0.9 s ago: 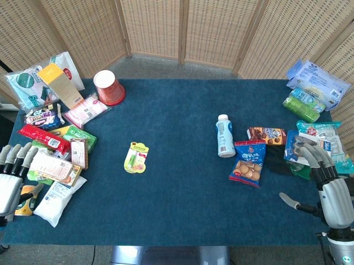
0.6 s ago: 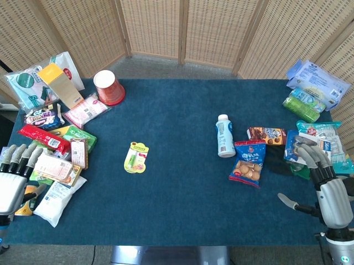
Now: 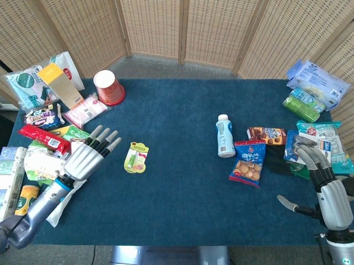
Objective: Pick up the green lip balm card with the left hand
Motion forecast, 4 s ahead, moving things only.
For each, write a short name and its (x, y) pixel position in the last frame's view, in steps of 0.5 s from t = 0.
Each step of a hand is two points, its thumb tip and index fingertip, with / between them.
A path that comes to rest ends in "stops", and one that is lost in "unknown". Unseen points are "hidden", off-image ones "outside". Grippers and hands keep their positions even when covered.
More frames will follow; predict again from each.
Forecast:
green lip balm card: (136, 157) (136, 157) (137, 157) (150, 151) (150, 151) (151, 151) (151, 148) (151, 143) (151, 138)
left robot hand: (101, 163)/(121, 139) (132, 165)/(147, 145) (144, 162)/(155, 148) (157, 160)/(171, 144) (154, 158)/(166, 141) (157, 156)/(167, 141) (164, 147)/(165, 145) (167, 139)/(163, 145) (167, 134)/(164, 140)
right robot hand: (278, 196)/(298, 150) (283, 195)/(308, 149) (284, 196)/(308, 149) (281, 198)/(305, 150) (281, 199)/(304, 151) (281, 199)/(304, 152) (283, 200)/(307, 153) (284, 201)/(309, 154) (285, 202)/(310, 155)

